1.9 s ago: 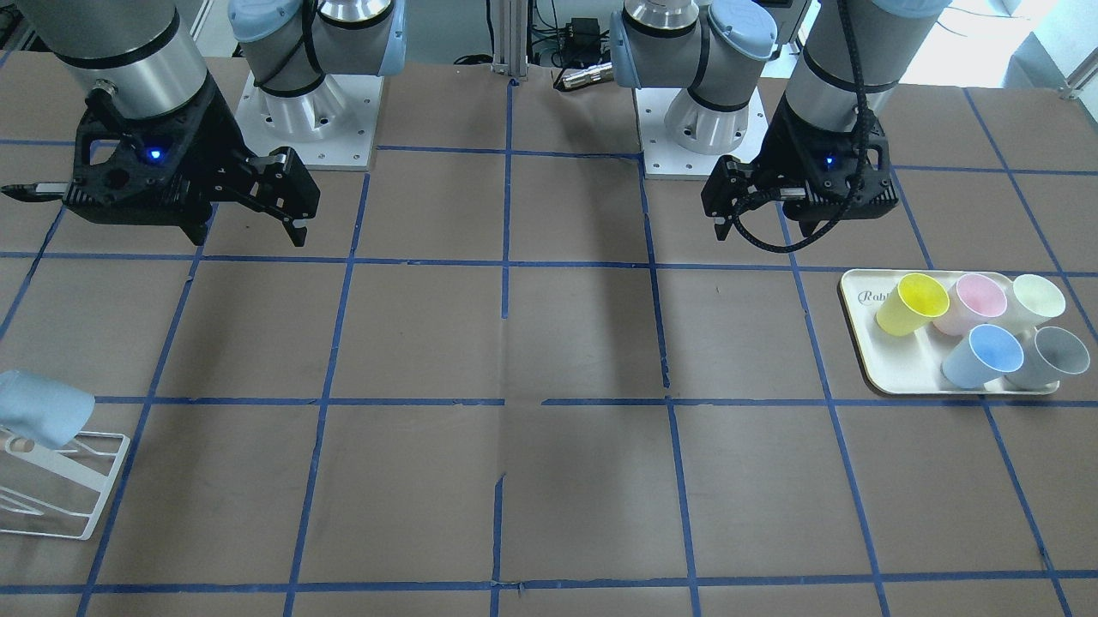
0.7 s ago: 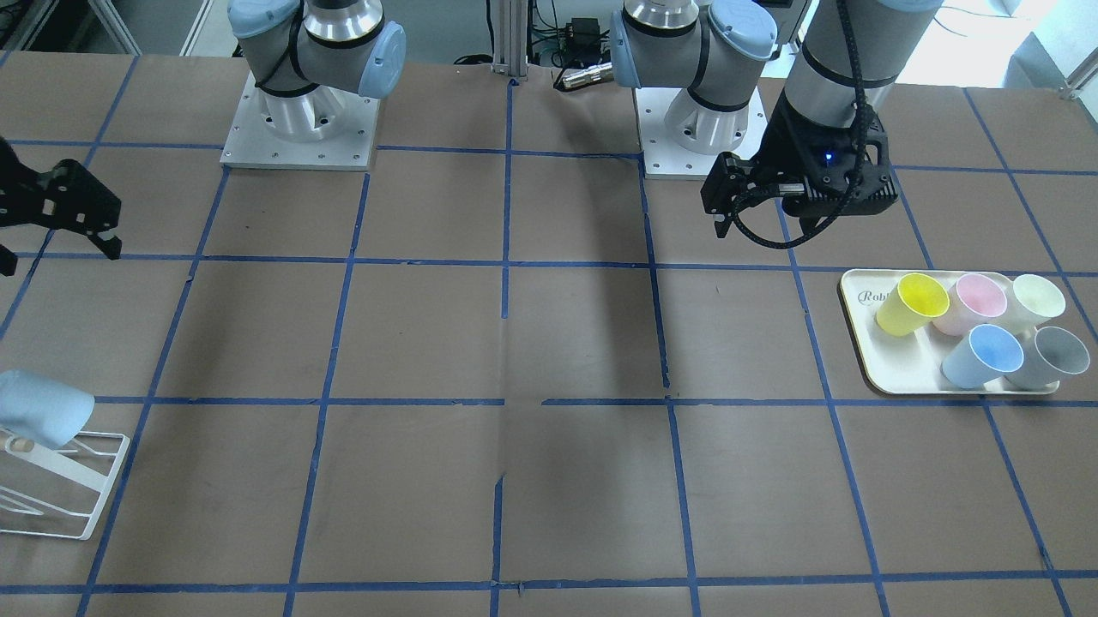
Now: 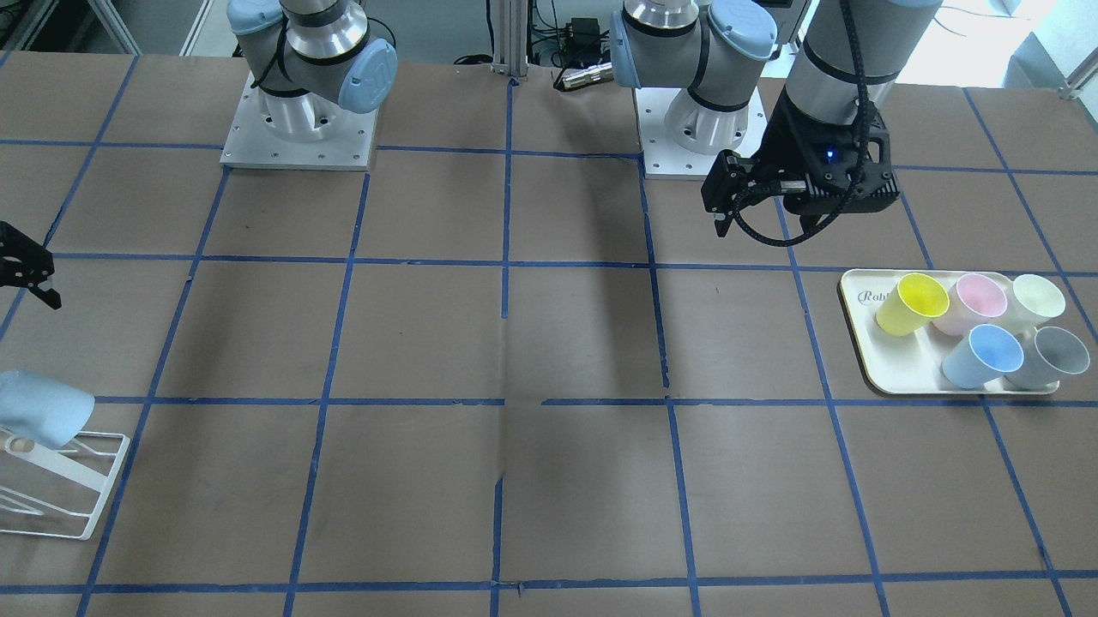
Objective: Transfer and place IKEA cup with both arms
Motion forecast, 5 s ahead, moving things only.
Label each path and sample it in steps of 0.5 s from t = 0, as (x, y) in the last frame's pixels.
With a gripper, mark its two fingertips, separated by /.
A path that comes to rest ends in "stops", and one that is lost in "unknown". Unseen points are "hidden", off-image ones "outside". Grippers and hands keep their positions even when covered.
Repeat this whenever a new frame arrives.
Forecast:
light blue cup: (41, 408) (41, 408) (41, 408) (41, 408) (43, 408) (44, 408) (42, 405) (28, 392) (14, 370) (14, 319) (101, 273)
robot's left gripper: (800, 228)/(723, 231) (801, 227)/(724, 230) (802, 226)/(725, 230) (804, 226)/(726, 229) (806, 223)/(728, 228) (795, 231)/(719, 234) (786, 232)/(711, 233) (781, 240)/(707, 235) (771, 244)/(700, 235) (733, 235)/(678, 214) (718, 222)/(682, 189)
robot's right gripper: (56, 303)/outside (49, 342)/outside (52, 364)/outside (57, 375)/outside (62, 379)/outside (63, 381)/outside (59, 387)/(5, 417) (43, 382)/outside (19, 344)/outside (2, 285)/outside (66, 234)/(4, 271)

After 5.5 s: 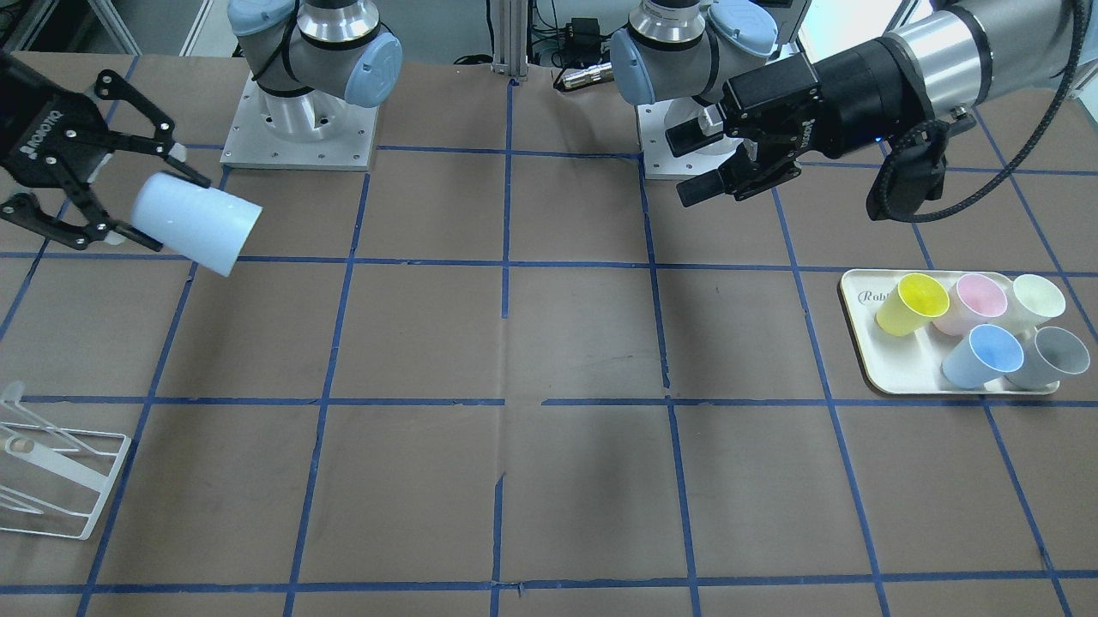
light blue cup: (196, 223) (358, 173) (418, 130) (466, 88) (470, 82) (471, 79) (472, 75) (472, 70) (488, 81) (553, 140) (619, 199)
robot's left gripper: (678, 196)/(668, 149) (637, 177)/(644, 116) (582, 162)/(583, 101) (545, 126)/(547, 57) (499, 86)/(498, 8) (476, 70)/outside (456, 49)/(454, 13) (453, 37)/(452, 19) (458, 37)/(456, 19) (503, 81)/(501, 66) (600, 186)/(599, 185)
robot's right gripper: (207, 188)/(164, 245) (368, 130)/(342, 198) (447, 66)/(430, 139) (463, 44)/(446, 118) (465, 39)/(448, 114) (465, 36)/(448, 112) (465, 34)/(448, 110) (461, 18)/(439, 108) (457, 0)/(431, 106) (428, 33)/(393, 130) (362, 91)/(306, 163)

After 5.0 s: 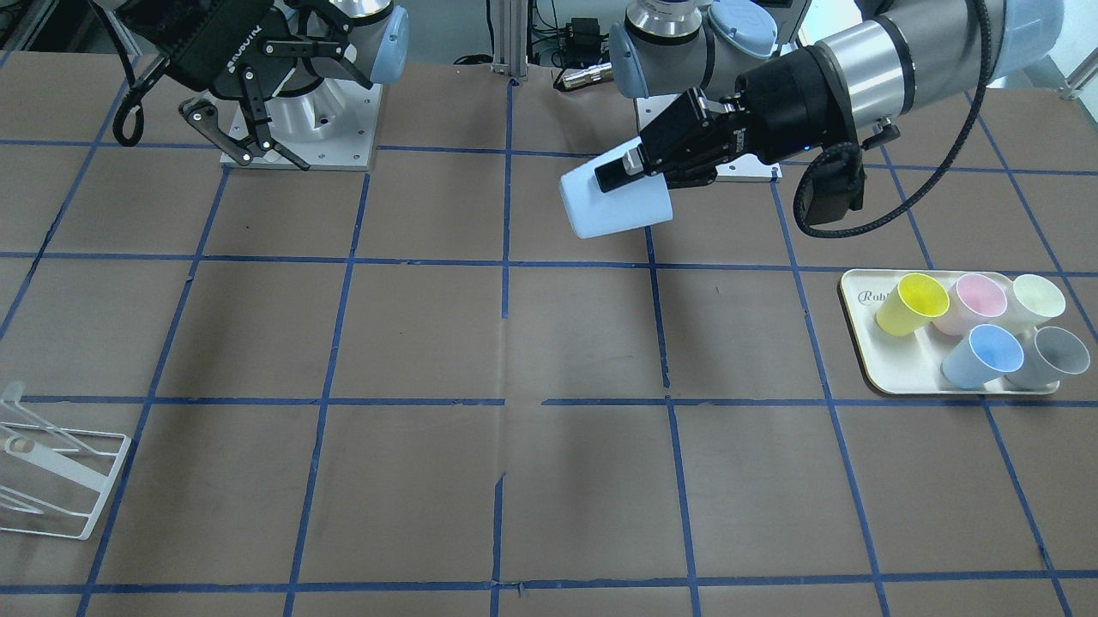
light blue cup: (616, 197) (714, 248) (854, 263) (897, 291) (913, 323) (928, 355) stops
robot's left gripper: (598, 183)/(597, 182) (685, 246)/(683, 246) (830, 256)/(827, 255) (908, 296)/(906, 295) (921, 347)/(919, 347) (912, 359)/(910, 359) (910, 361)/(908, 360) (917, 353)/(889, 349) (954, 331)/(891, 321) (958, 300)/(888, 290) (875, 269)/(795, 259)
robot's right gripper: (365, 89)/(309, 162) (267, 142)/(181, 170) (233, 225)/(143, 222) (265, 250)/(175, 245) (278, 248)/(190, 245) stops

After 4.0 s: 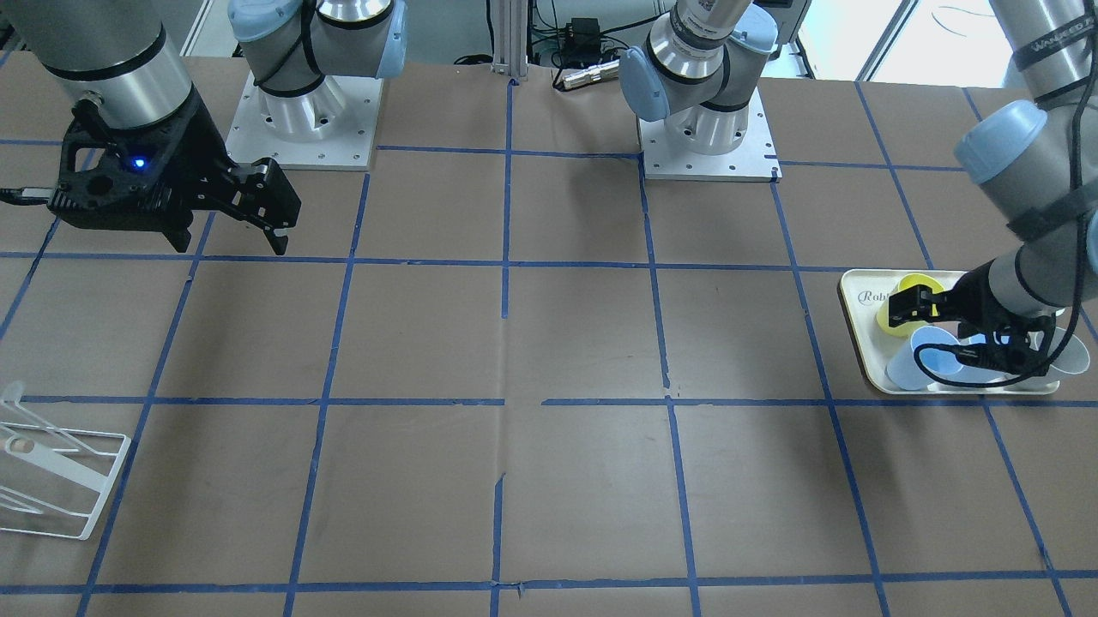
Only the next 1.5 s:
robot's left gripper: (955, 330)/(892, 320) (957, 299)/(886, 289) (873, 268)/(792, 257) (811, 214)/(730, 209)

